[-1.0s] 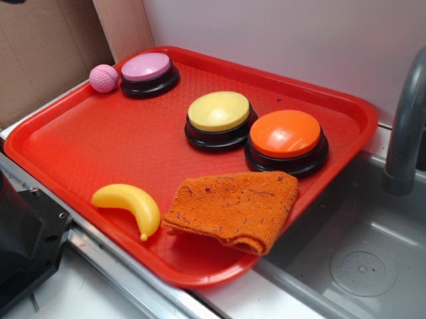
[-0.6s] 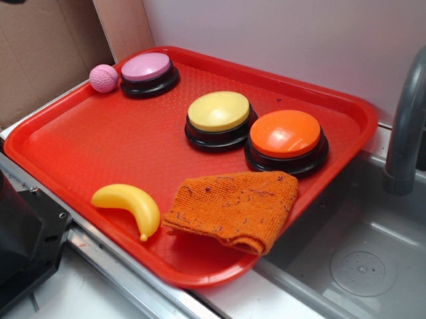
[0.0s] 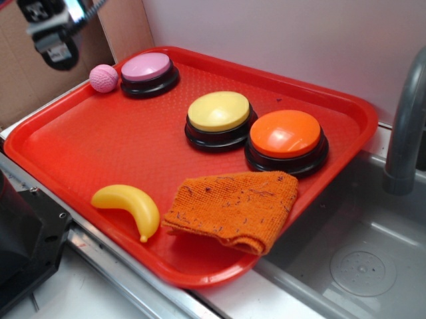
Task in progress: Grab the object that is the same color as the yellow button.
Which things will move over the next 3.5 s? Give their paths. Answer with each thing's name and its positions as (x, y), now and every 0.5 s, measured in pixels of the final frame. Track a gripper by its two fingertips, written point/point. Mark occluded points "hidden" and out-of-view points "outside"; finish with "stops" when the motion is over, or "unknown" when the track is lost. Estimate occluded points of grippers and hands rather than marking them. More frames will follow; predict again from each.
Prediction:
yellow toy banana: (132, 205) (132, 205) (134, 203) (138, 197) (142, 191) (141, 182) (116, 156) (94, 95)
robot's right gripper: (77, 26)/(78, 55) (150, 84)/(122, 125) (161, 153)/(125, 193) (160, 184)/(128, 223) (168, 184)/(140, 217) (166, 186)/(147, 209) (142, 169)/(131, 191) (102, 101)/(108, 115)

